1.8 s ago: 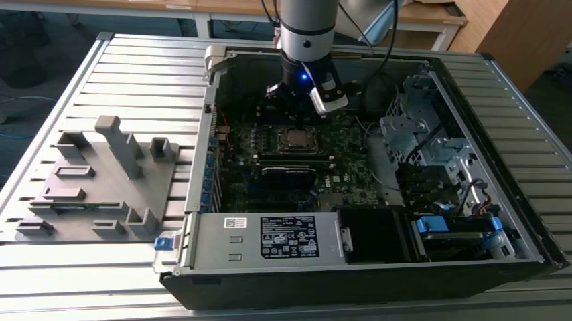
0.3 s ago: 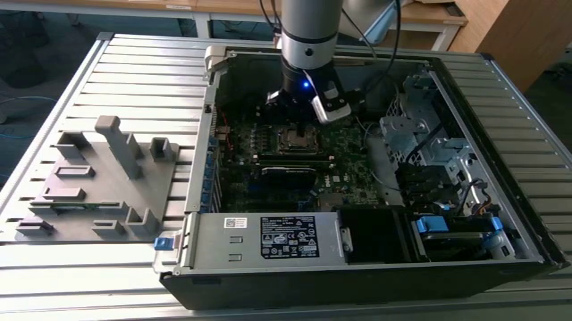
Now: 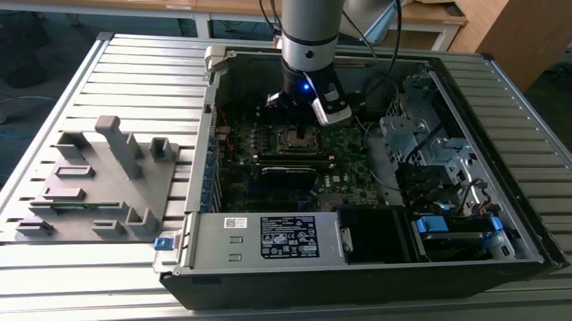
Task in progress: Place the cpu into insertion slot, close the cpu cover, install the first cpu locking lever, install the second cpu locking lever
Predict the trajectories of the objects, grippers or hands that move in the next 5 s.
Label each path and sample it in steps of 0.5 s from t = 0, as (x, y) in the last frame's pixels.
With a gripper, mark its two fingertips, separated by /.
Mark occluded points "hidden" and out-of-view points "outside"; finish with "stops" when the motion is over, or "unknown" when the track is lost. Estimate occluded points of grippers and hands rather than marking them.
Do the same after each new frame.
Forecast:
gripper: (302, 135)/(302, 135) (303, 138)/(303, 138) (303, 140)/(303, 140) (303, 141)/(303, 141) (302, 143)/(302, 143) (300, 144)/(300, 144) (297, 144)/(297, 144) (297, 144)/(297, 144) (294, 145)/(294, 145) stops

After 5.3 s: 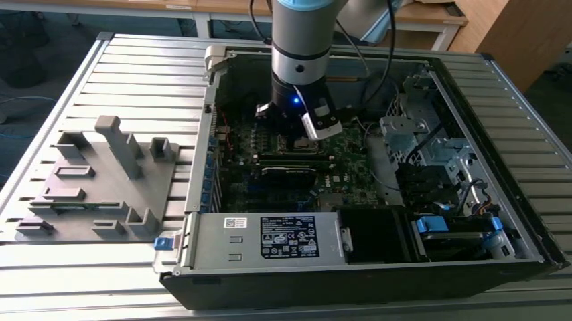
gripper: (292, 146)/(292, 146) (290, 147)/(290, 147) (288, 149)/(288, 149) (287, 152)/(287, 152) (285, 153)/(285, 153) (282, 153)/(282, 153) stops

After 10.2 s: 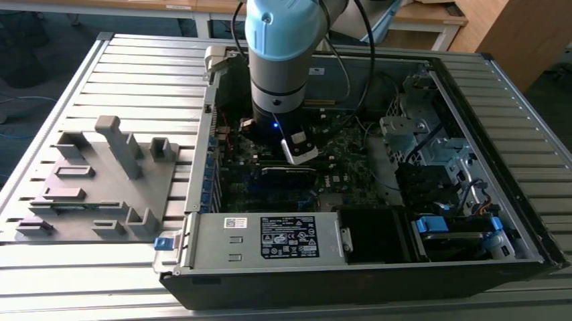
gripper: (278, 153)/(278, 153) (278, 153)/(278, 153) (278, 151)/(278, 151) (278, 149)/(278, 149) (278, 146)/(278, 146) (278, 146)/(278, 146) (279, 145)/(279, 145) (281, 144)/(280, 144) (282, 141)/(282, 141) (284, 139)/(284, 139) (289, 138)/(289, 138)

